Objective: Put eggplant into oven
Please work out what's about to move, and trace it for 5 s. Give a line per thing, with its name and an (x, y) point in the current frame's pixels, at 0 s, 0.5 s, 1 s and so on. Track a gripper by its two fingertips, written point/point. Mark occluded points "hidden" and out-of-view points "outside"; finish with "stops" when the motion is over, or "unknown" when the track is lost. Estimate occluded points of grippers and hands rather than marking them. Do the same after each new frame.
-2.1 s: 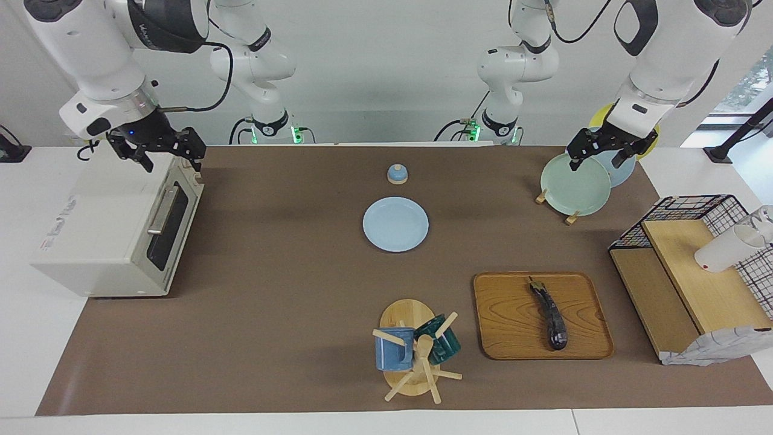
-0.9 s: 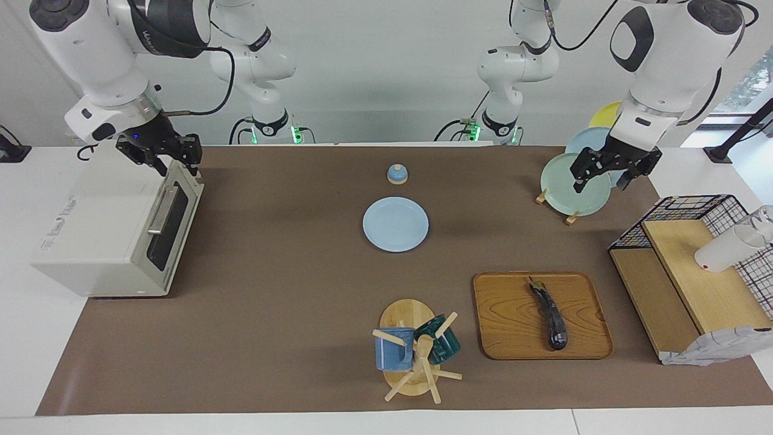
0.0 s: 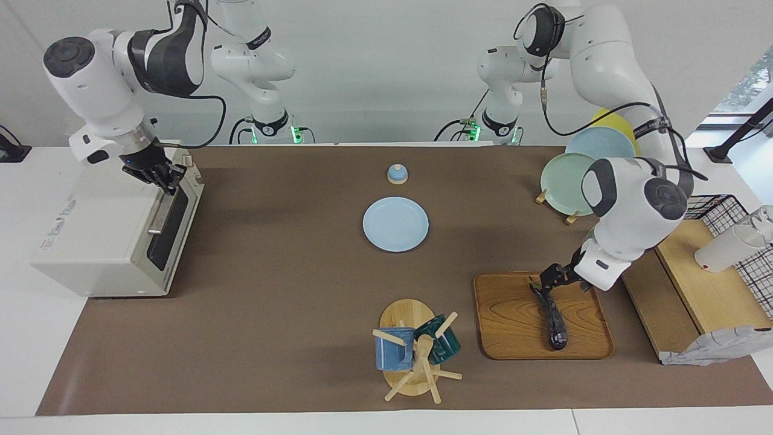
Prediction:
dark purple eggplant: (551, 315) (551, 315) (551, 315) (549, 307) (532, 270) (479, 224) (427, 209) (403, 210) (411, 216) stops
oven door with glass window: (169, 226) (169, 226) (174, 227) (186, 233) (196, 239) (201, 241) (205, 243) stops
robot's left gripper: (542, 303)/(577, 301) (540, 312)/(576, 313) (538, 313)/(567, 315) (546, 313)/(557, 313) (528, 260)/(540, 261) (442, 208)/(453, 209) (397, 207)/(406, 207) (394, 212)/(403, 213) (404, 216)/(435, 217) (492, 223)/(528, 225) (541, 204)/(581, 205)
robot's right gripper: (170, 196)/(170, 196) (172, 199)/(172, 199) (182, 203)/(182, 203) (219, 218)/(219, 218) (239, 239)/(239, 239) (245, 244)/(245, 244) (260, 243)/(260, 243) (283, 234)/(292, 234) (315, 225)/(334, 226) (385, 210)/(404, 211) (436, 218)/(453, 220)

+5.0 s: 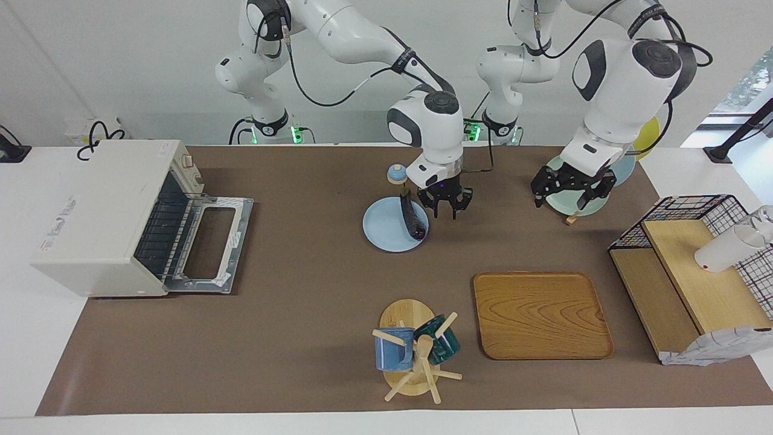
dark purple eggplant: (411, 216) (410, 216) (406, 216) (399, 216) (373, 215) (307, 231) (234, 242) (185, 242) (168, 240) (162, 237) (161, 237)
light blue plate: (395, 224) (395, 224) (395, 224) (394, 223) (371, 221) (307, 236) (238, 241) (194, 241) (180, 239) stops
robot's left gripper: (540, 205)/(579, 207) (548, 170)/(588, 170) (563, 171)/(603, 170) (564, 169)/(604, 168) (564, 167)/(604, 166) (568, 166)/(607, 165) stops
robot's right gripper: (436, 218)/(453, 219) (425, 224)/(442, 224) (418, 224)/(433, 223) (423, 224)/(425, 224) (407, 216)/(408, 216) (325, 233)/(326, 233) (256, 237)/(257, 237) (220, 231)/(221, 231) (208, 230)/(209, 230) (202, 229)/(214, 228) (244, 239)/(247, 238)

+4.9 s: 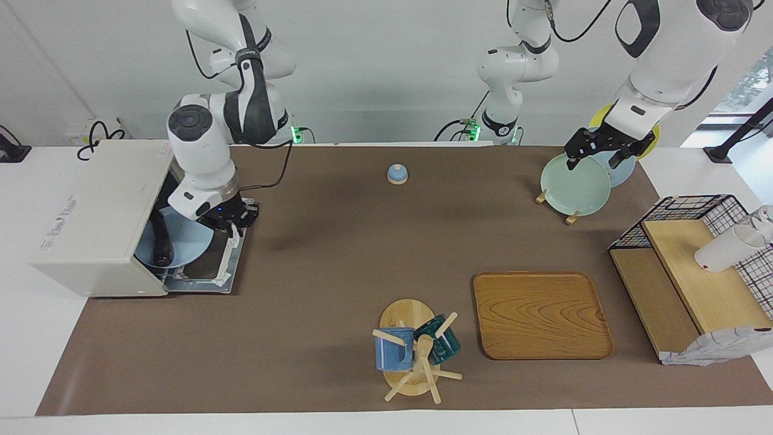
light blue plate: (174, 237) (174, 237) (174, 237) (174, 237) (174, 237) (159, 233) (138, 233) stops
oven door with glass window: (210, 244) (210, 244) (210, 244) (210, 244) (210, 244) (194, 238) (174, 228) stops
robot's right gripper: (231, 236)/(240, 235) (255, 250)/(255, 250) (250, 250)/(250, 250) (245, 250)/(246, 250) (244, 250)/(244, 250) (216, 235)/(218, 235) (169, 220)/(173, 220) (152, 193)/(158, 192) (157, 189)/(189, 186) (165, 177)/(208, 174) (151, 176)/(195, 175)

